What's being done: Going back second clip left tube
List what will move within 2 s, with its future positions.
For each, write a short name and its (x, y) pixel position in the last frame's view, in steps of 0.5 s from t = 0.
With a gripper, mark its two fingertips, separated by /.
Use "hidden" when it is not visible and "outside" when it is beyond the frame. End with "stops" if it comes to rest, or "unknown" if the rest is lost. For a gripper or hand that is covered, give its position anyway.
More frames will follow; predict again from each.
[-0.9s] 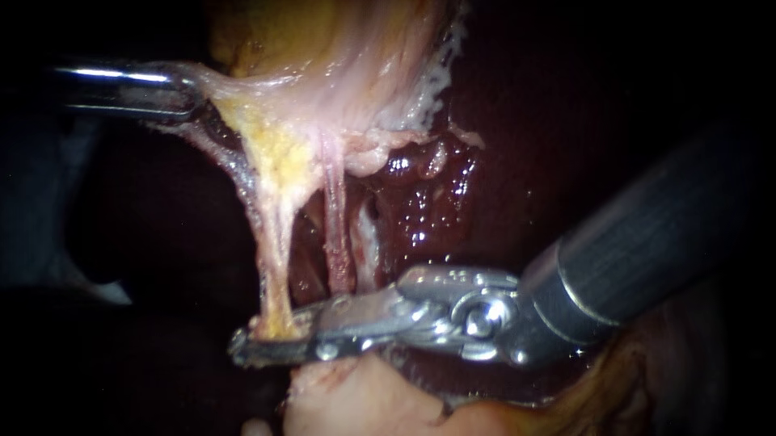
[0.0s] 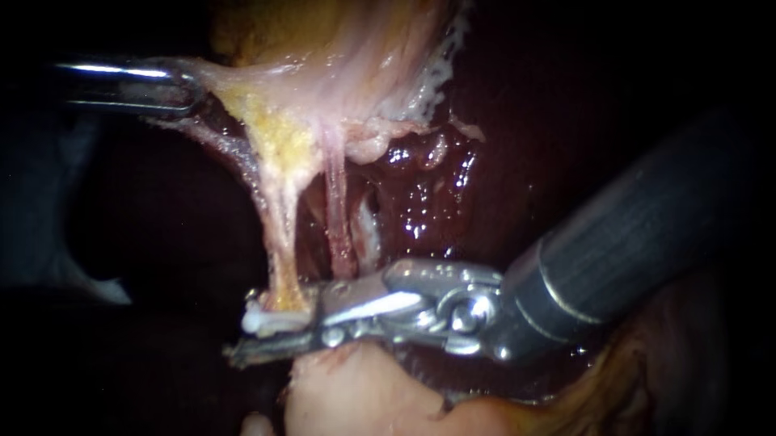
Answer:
white surgical clip: (278, 320) (286, 308) (295, 297) (293, 296) (309, 299)
gallbladder with attached tubes: (325, 75) (325, 75) (325, 75) (325, 75) (343, 80)
left gripper: (202, 85)/(199, 103) (204, 85)/(199, 104) (205, 86)/(200, 104) (205, 86)/(200, 104) (244, 111)/(239, 128)
right gripper: (251, 296)/(227, 355) (304, 264)/(289, 332) (356, 233)/(350, 309) (461, 217)/(458, 294) (464, 214)/(464, 292)

